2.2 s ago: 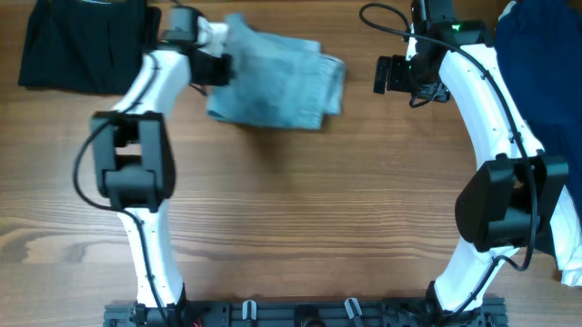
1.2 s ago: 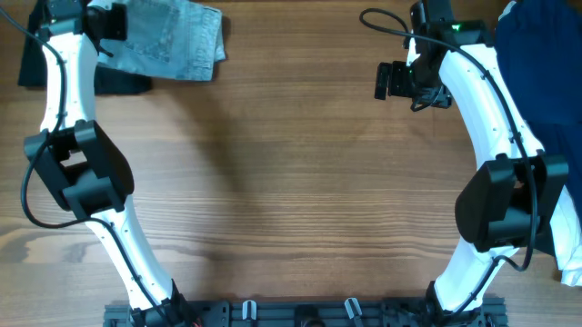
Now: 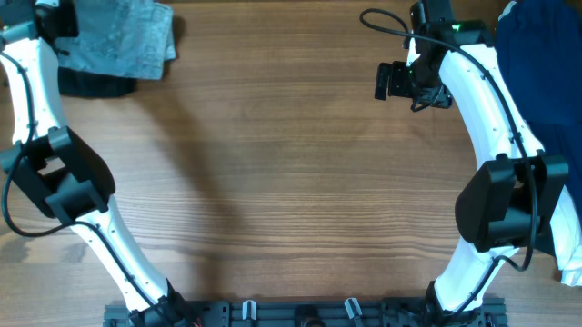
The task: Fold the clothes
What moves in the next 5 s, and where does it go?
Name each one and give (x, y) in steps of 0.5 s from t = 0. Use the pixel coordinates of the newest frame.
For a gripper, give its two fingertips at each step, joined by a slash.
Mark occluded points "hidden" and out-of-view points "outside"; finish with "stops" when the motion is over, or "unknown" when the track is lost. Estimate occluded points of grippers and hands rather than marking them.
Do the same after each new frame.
folded light blue denim shorts: (114, 35) (105, 39) (97, 44) stops
robot's left gripper: (54, 7)/(56, 7) outside/(48, 1) outside/(38, 25) (40, 33)/(41, 33) (55, 57)/(56, 57) (49, 60)/(62, 57) outside (103, 38)/(162, 38) (100, 127)/(172, 140) (86, 281)/(165, 293) (116, 265)/(181, 272)
robot's right gripper: (379, 95)/(423, 101) (380, 98)/(424, 104) (380, 99)/(424, 105) (380, 98)/(424, 104) (380, 98)/(424, 104) (380, 98)/(424, 104) (378, 95)/(422, 101) (397, 55)/(448, 64) (410, 72)/(464, 80) (405, 83)/(458, 90) (403, 84)/(451, 93)

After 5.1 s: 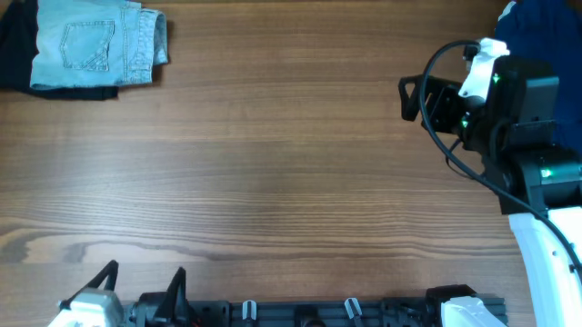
robot's left gripper: (118, 262)/(182, 268) (123, 259)/(186, 267) (134, 273)/(193, 279) stops
robot's right gripper: (402, 81)/(451, 90) (401, 67)/(447, 81) (400, 62)/(439, 85) (397, 70)/(434, 93) (398, 70)/(441, 89) (409, 112)/(452, 124) (403, 153)/(443, 158) (403, 165)/(445, 163) (403, 168)/(446, 164) stops

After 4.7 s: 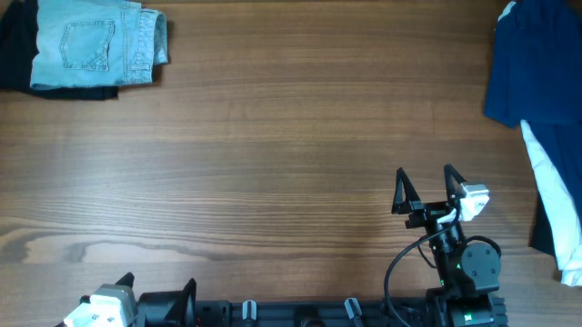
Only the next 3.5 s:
robot's left gripper: (135, 274)/(193, 279) (135, 274)/(193, 279) (133, 235)/(194, 247) (161, 168)/(210, 177) (146, 169)/(195, 171) (147, 169)/(195, 170) (151, 174)/(198, 174) (151, 174)/(198, 174)

